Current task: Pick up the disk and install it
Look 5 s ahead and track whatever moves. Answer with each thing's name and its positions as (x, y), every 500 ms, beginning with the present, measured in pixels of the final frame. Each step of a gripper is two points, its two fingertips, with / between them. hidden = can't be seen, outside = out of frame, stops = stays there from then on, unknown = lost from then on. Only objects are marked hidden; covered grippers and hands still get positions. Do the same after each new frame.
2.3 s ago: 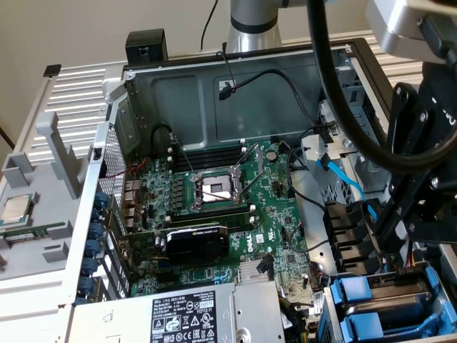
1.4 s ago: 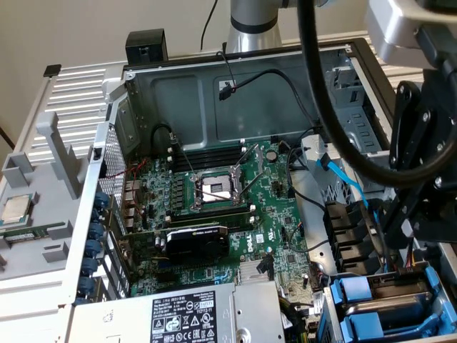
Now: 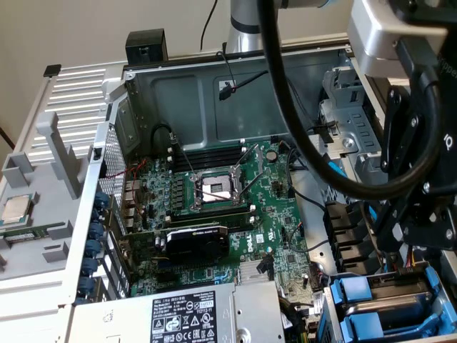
black two-finger robot gripper: (376, 236)/(383, 251) (376, 236)/(383, 251) (375, 236)/(382, 251) (375, 237)/(382, 252) (375, 238)/(383, 253) (378, 240)/(386, 255) (381, 245)/(388, 260) (383, 249)/(390, 264) (382, 248)/(390, 263) stops

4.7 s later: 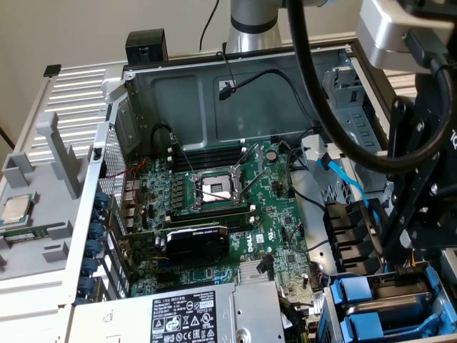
black two-finger robot gripper: (381, 247)/(389, 262) (380, 245)/(387, 260) (378, 244)/(385, 259) (378, 249)/(385, 264) (377, 253)/(385, 268) (377, 256)/(384, 271) stops

